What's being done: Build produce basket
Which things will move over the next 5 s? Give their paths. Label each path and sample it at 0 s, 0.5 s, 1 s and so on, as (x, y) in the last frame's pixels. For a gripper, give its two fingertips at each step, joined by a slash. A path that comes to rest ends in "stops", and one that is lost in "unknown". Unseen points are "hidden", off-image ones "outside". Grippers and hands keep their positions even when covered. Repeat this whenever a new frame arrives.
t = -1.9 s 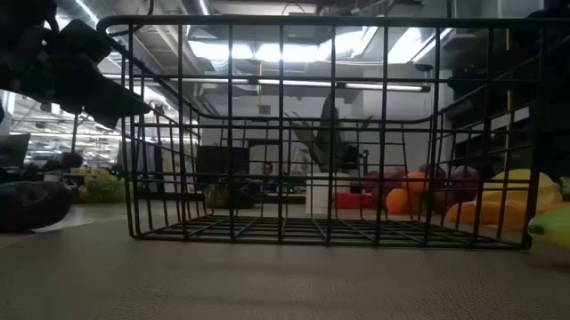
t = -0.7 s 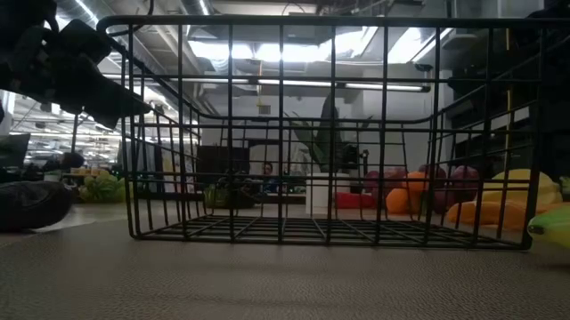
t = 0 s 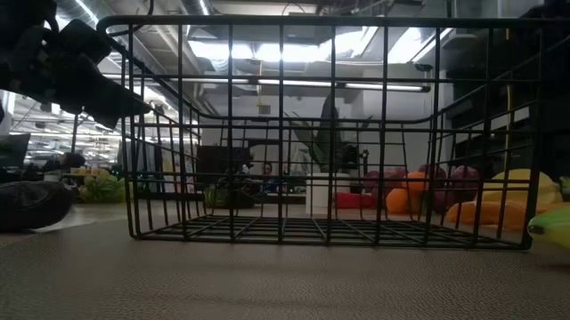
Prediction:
robot's left gripper: (149, 109)/(143, 103) (152, 110)/(147, 105) (157, 100)/(153, 97) (157, 99)/(154, 96) (153, 96)/(148, 85) (155, 102)/(152, 93) (156, 104)/(154, 94) (156, 104)/(154, 94) (155, 108)/(153, 100) (158, 76)/(154, 64) (153, 37)/(157, 29)
robot's right gripper: (471, 74)/(439, 91) (471, 71)/(439, 91) (469, 84)/(439, 106) (468, 82)/(439, 109) (466, 81)/(439, 112) (465, 81)/(438, 112) (475, 50)/(442, 86) (459, 53)/(435, 85) (456, 60)/(434, 91) (454, 76)/(433, 106) (453, 77)/(433, 106)

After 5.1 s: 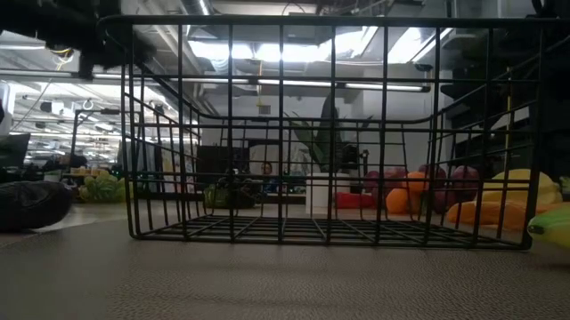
green grape bunch: (107, 188) (107, 188) (107, 188) (107, 188) (107, 188) (107, 188) (110, 190) (141, 153) hidden hidden hidden
robot's left gripper: (151, 60)/(157, 54) (173, 77)/(181, 75) (128, 129)/(138, 132) (116, 156)/(129, 160) (95, 169)/(116, 177) (87, 189)/(106, 198) (97, 190)/(98, 191) (138, 146)/(139, 146) outside outside outside

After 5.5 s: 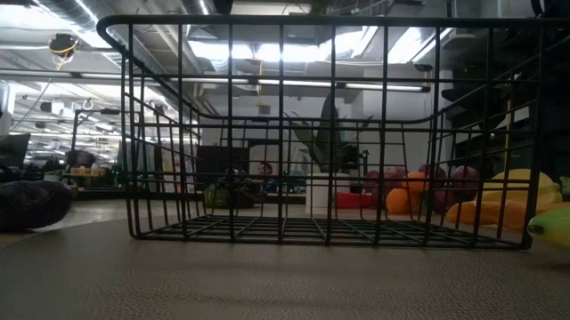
green grape bunch: (319, 3) (313, 83) (307, 163) (305, 195) stops
dark purple grape bunch: (231, 196) (231, 196) (231, 196) (231, 196) (231, 196) (231, 196) (231, 196) (231, 196) (250, 101) (282, 35) (295, 21)
robot's left gripper: outside outside (266, 26)/(283, 14) (247, 98)/(262, 94) (221, 146)/(234, 141) (222, 179)/(237, 174) (219, 202)/(233, 200) (231, 191)/(233, 191) (256, 84)/(257, 84) outside outside

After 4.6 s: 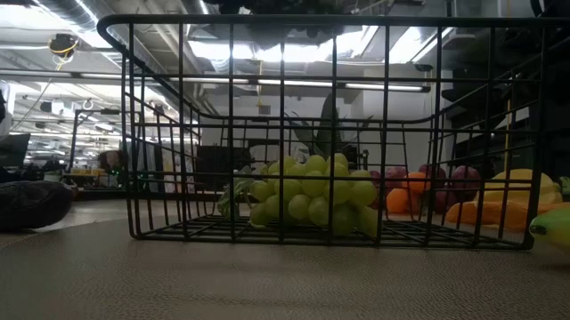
dark purple grape bunch: (289, 22) (296, 21) (303, 20) (312, 21) (323, 23) (334, 26) (336, 78) (332, 164) (331, 181) stops
robot's left gripper: outside outside outside outside outside (334, 16)/(334, 13) (340, 11)/(340, 6) (341, 8)/outside (327, 30)/(324, 20) (237, 58)/(239, 58) (158, 95)/(170, 96)
robot's right gripper: (455, 83)/(434, 111) (454, 84)/(433, 111) (451, 84)/(432, 111) (451, 84)/(432, 111) (451, 80)/(432, 107) (445, 84)/(430, 110) (444, 84)/(430, 110) (445, 84)/(430, 110) (445, 83)/(430, 110) (439, 83)/(429, 109) (439, 84)/(429, 109)

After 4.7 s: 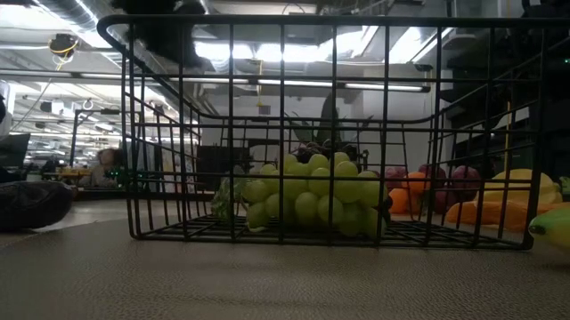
red chili pepper: hidden hidden hidden hidden hidden hidden hidden (218, 105) (241, 86) (279, 55) (302, 40)
robot's left gripper: (190, 64)/(199, 64) (140, 119)/(154, 121) (99, 144)/(113, 152) (46, 150)/(60, 163) (24, 190)/(41, 202) (32, 194)/(38, 199) (110, 179)/(110, 179) (196, 117)/(196, 117) (239, 89)/(239, 89) (312, 52)/(312, 52) (296, 54)/(296, 52)

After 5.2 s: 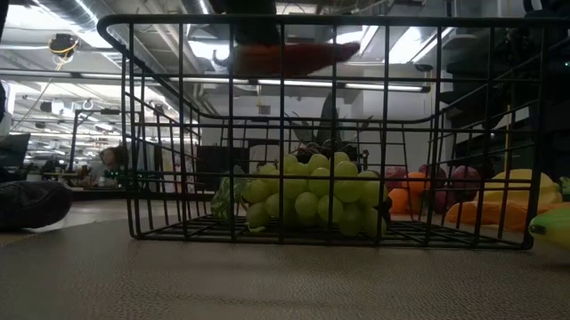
red chili pepper: (285, 59) (241, 161) (209, 212) stops
dark purple eggplant: (32, 205) (32, 205) (32, 205) (32, 205) (32, 205) (32, 205) (32, 205) (33, 204) (33, 196) (17, 189) (13, 186)
robot's left gripper: (284, 64)/(284, 59) (264, 83)/(263, 76) (219, 77)/(217, 71) (119, 71)/(118, 70) outside (50, 127)/(50, 126) (7, 176)/(2, 167) outside outside outside outside

